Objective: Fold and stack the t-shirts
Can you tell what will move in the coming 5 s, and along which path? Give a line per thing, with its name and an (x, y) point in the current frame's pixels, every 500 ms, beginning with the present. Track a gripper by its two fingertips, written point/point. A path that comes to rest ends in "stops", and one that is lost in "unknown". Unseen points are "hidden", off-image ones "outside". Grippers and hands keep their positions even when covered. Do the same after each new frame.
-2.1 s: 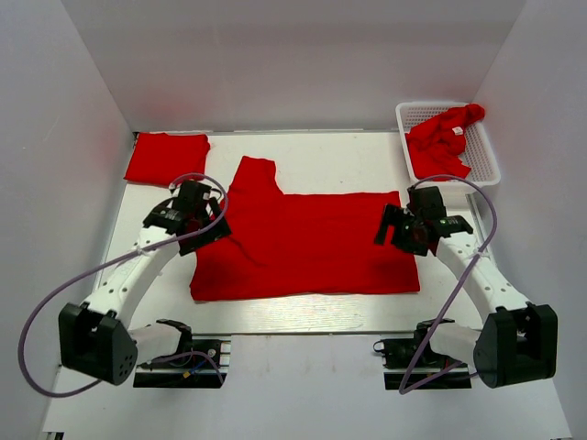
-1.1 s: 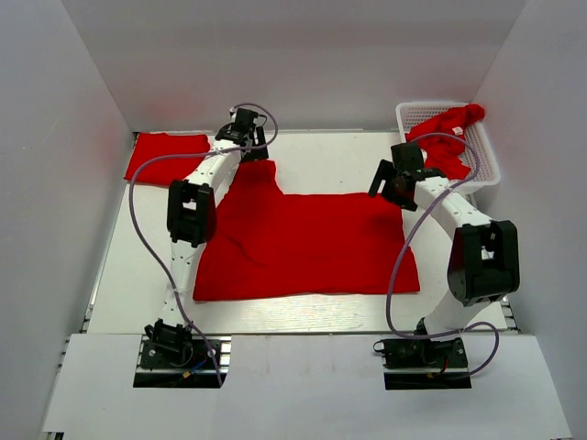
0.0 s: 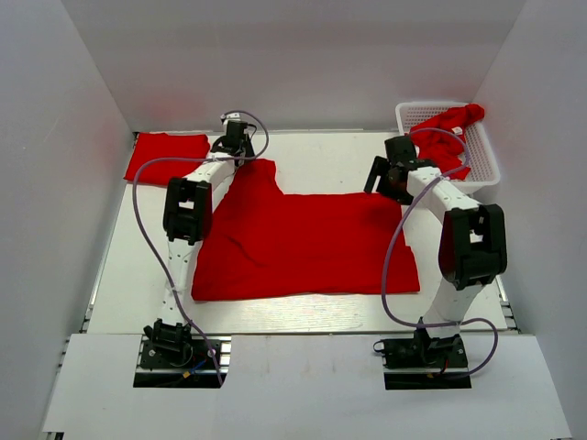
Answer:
red t-shirt: (295, 239) (295, 239) (295, 239) (295, 239) (294, 238) (294, 240) (296, 246) (300, 254) (302, 258) stops
robot's left gripper: (239, 160)/(250, 157) (246, 159)/(246, 159) (245, 163)/(245, 163) (245, 165)/(245, 165) (244, 167)/(244, 167) (239, 154)/(239, 154) (233, 189)/(233, 189) (224, 233)/(224, 233) (217, 254)/(217, 254) (220, 273)/(220, 273) (215, 291)/(215, 291)
robot's right gripper: (371, 193)/(397, 201) (369, 181)/(394, 191) (371, 178)/(392, 190) (371, 189)/(389, 199) (381, 193)/(381, 193) (384, 200)/(384, 200) (386, 204)/(386, 204) (389, 210)/(389, 210) (394, 216)/(394, 216) (396, 233)/(396, 233) (383, 235)/(410, 244)

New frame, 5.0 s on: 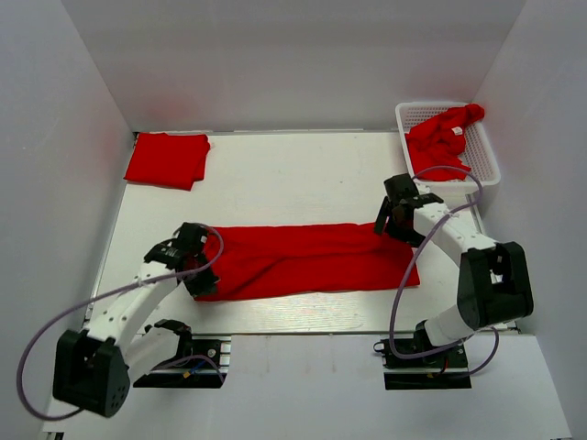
red t-shirt: (302, 261) (302, 261) (302, 261) (302, 261) (302, 261) (302, 260) (302, 260) (302, 260) (305, 256) (319, 235) (307, 223)
robot's left gripper: (215, 291)/(215, 291) (203, 282)/(231, 269) (225, 257)/(246, 252) (230, 265)/(240, 265) (240, 260)/(240, 260) (250, 243)/(250, 243) (232, 234)/(260, 239) (229, 227)/(259, 226) (235, 269)/(262, 262) (273, 197)/(298, 191) (307, 165)/(327, 161)
robot's right gripper: (383, 235)/(410, 244) (383, 228)/(411, 236) (382, 228)/(411, 233) (384, 233)/(413, 238) (385, 234)/(414, 240) (386, 235)/(415, 240) (386, 236)/(415, 241) (375, 231)/(404, 235) (359, 239)/(385, 243) (346, 253)/(370, 255) (290, 281)/(309, 272)

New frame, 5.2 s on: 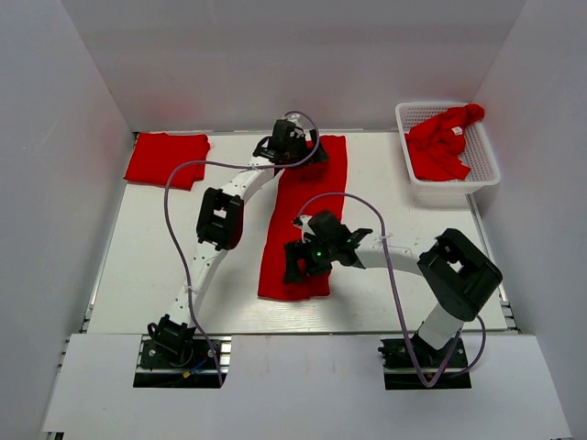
red t-shirt: (304, 219) (306, 220) (305, 220) (305, 220) (306, 220) (308, 222) (310, 226) (311, 222) (310, 206) (308, 198) (307, 195)
robot's left gripper: (307, 164)/(327, 159) (286, 154)/(310, 151) (238, 198)/(268, 196) (238, 290)/(267, 289) (249, 294)/(278, 297) (273, 299)/(276, 300) (272, 309)/(272, 309) (283, 277)/(283, 277) (275, 244)/(275, 244) (274, 209)/(274, 209) (273, 196)/(273, 196)
robot's right gripper: (285, 281)/(305, 273) (304, 273)/(330, 268) (328, 275)/(357, 275) (326, 289)/(354, 290) (330, 290)/(359, 293) (342, 296)/(342, 296) (343, 305)/(343, 305) (343, 290)/(343, 290) (344, 245)/(344, 245) (344, 213)/(344, 213) (339, 198)/(339, 198)

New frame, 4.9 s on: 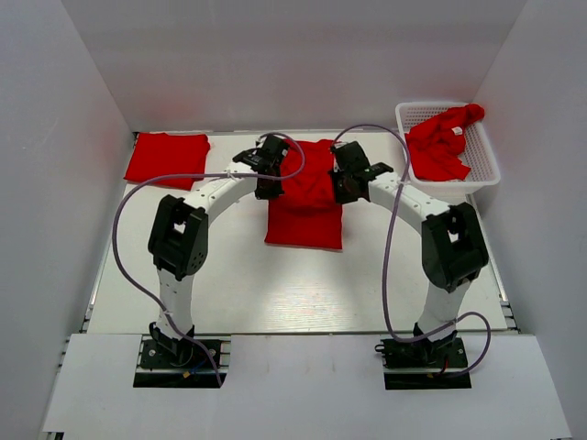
robot's left gripper: (272, 198)/(272, 198) (276, 191)/(276, 191) (261, 189)/(280, 187) (240, 188)/(268, 183) (234, 217)/(263, 213) (232, 221)/(261, 217) (233, 219)/(262, 217) (245, 228)/(272, 228) (247, 230)/(273, 230) (265, 229)/(270, 229) (265, 248)/(265, 248)
robot's right gripper: (339, 200)/(339, 200) (342, 193)/(342, 193) (332, 192)/(346, 188) (326, 191)/(351, 185) (303, 219)/(325, 211) (301, 189)/(325, 183) (319, 188)/(344, 184) (337, 231)/(364, 233) (334, 233)/(360, 235) (334, 235)/(337, 236) (338, 251)/(338, 251)

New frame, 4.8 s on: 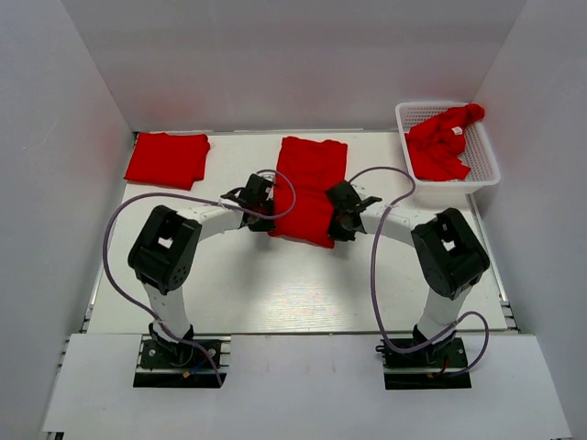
red t-shirt: (308, 192) (299, 224) (292, 229) (289, 223) (288, 218) (286, 213) (285, 210) (285, 208) stops
robot's left gripper: (272, 231)/(272, 231) (258, 259)/(258, 259) (255, 229)/(255, 229) (247, 204)/(247, 204) (248, 194)/(248, 194) (247, 191)/(247, 191) (233, 191)/(257, 183) (228, 181)/(255, 173) (237, 195)/(263, 190) (243, 213)/(265, 210) (258, 209)/(260, 209)
robot's right gripper: (332, 237)/(332, 237) (342, 268)/(342, 268) (339, 242)/(339, 242) (332, 204)/(332, 204) (329, 192)/(329, 192) (322, 183)/(322, 183) (308, 177)/(331, 176) (306, 169)/(329, 166) (292, 196)/(314, 192) (307, 206)/(331, 204) (317, 200)/(343, 197)

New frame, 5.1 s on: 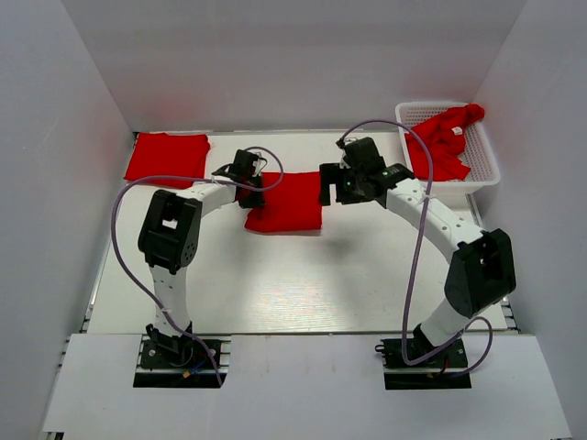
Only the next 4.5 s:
red t-shirt: (285, 203) (274, 192) (245, 164) (216, 147) (196, 147) (179, 152) (169, 158) stops
robot's left gripper: (260, 207)/(260, 207) (250, 187)/(250, 187) (227, 147)/(227, 147) (206, 128)/(206, 128) (184, 124)/(184, 124) (158, 132)/(158, 132) (141, 146)/(141, 146) (122, 140)/(150, 142) (162, 133)/(190, 131) (238, 221)/(267, 221)
robot's right gripper: (320, 200)/(346, 198) (338, 203)/(367, 201) (348, 202)/(378, 200) (347, 207)/(376, 204) (341, 199)/(369, 196) (335, 191)/(364, 188) (331, 189)/(359, 185) (328, 191)/(356, 187) (333, 197)/(362, 196) (361, 233)/(390, 237)

